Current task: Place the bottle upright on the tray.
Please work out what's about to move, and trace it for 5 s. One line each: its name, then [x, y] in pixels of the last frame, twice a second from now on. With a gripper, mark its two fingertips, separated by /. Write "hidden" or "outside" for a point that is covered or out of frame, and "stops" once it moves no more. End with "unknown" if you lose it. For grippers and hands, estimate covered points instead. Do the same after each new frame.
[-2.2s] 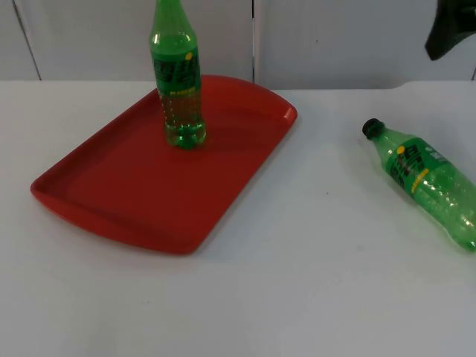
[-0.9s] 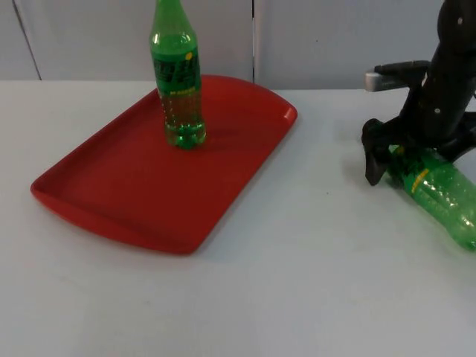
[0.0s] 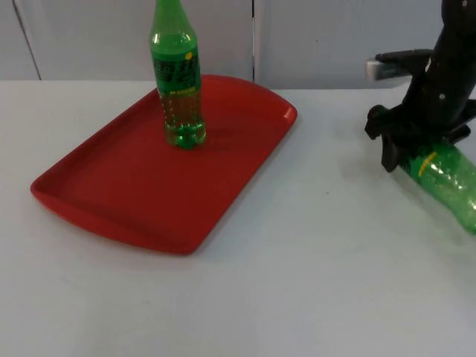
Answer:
green soda bottle with black cap: [434, 167] [427, 53] [459, 19] [398, 16] [354, 4] [278, 58] [210, 82] [155, 59] [100, 36] [93, 65] [90, 85]
robot's right gripper: [391, 156]/[421, 150] [378, 40]/[408, 37] outside outside outside [221, 49]/[237, 25] [142, 67]/[161, 43] [120, 39]/[145, 26] outside [58, 61]/[97, 42] [29, 51]/[68, 34]

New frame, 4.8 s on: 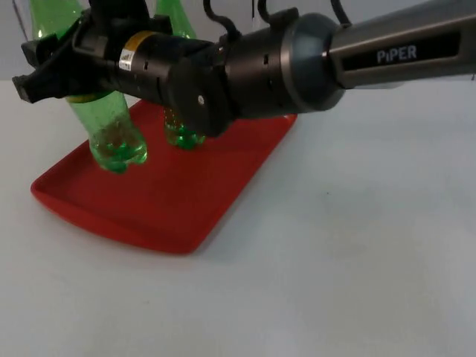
green soda bottle with black cap: [88, 82] [93, 90] [98, 106] [102, 117] [107, 119] stops
robot's right gripper: [36, 50]/[76, 34] [29, 51]/[67, 34] [56, 85]/[92, 71] [61, 102]/[96, 87] [62, 104]/[96, 88] [67, 125]/[107, 105] [71, 146]/[126, 118] [73, 149]/[130, 119] [81, 156]/[140, 125] [120, 162]/[180, 127] [170, 123]/[238, 86]

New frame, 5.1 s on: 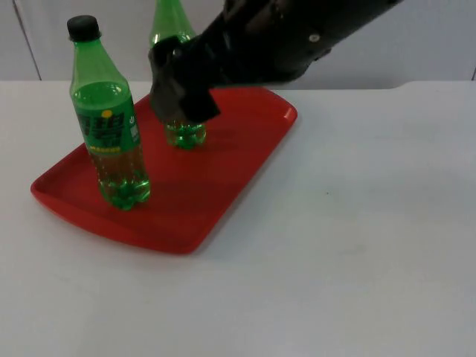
robot's right gripper: [174, 101]/[246, 66] [204, 61]/[282, 28] [275, 85]/[350, 47] [407, 83]/[474, 39] outside outside stops

